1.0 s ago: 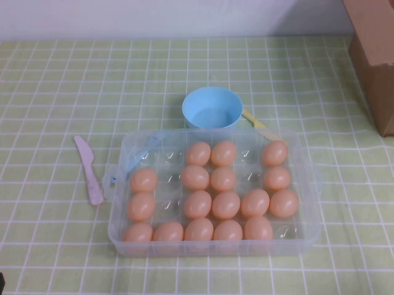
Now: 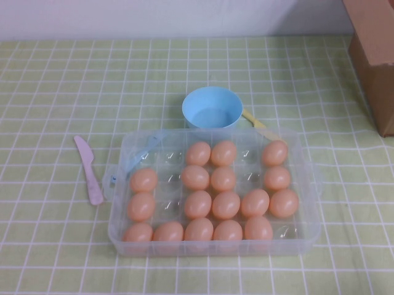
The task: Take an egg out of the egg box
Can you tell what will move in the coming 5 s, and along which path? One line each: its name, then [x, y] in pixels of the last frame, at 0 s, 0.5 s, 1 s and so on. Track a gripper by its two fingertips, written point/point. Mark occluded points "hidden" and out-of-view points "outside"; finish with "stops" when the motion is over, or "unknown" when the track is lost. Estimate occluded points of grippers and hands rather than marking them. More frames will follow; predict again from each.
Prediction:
brown egg: [198, 205] [198, 205] [198, 205] [198, 205] [198, 205] [197, 204] [193, 201] hidden [205, 92] [202, 107] [199, 112]
robot's left gripper: outside [34, 255]/[34, 255] [74, 211]/[74, 211] [157, 189]/[157, 189] [173, 189]/[196, 207] [183, 193]/[206, 209] [189, 193]/[205, 205] [195, 101]/[214, 115] [205, 82]/[223, 90] [198, 93]/[224, 104] [153, 76]/[158, 78]

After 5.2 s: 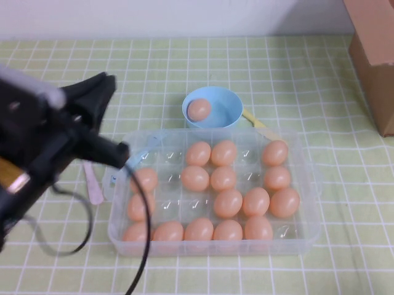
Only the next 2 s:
brown egg: [199, 109] [204, 109] [210, 109] [215, 108] [220, 107]
robot's left gripper: [109, 85]/[110, 85] [53, 168]/[54, 168] [23, 216]/[23, 216] outside outside

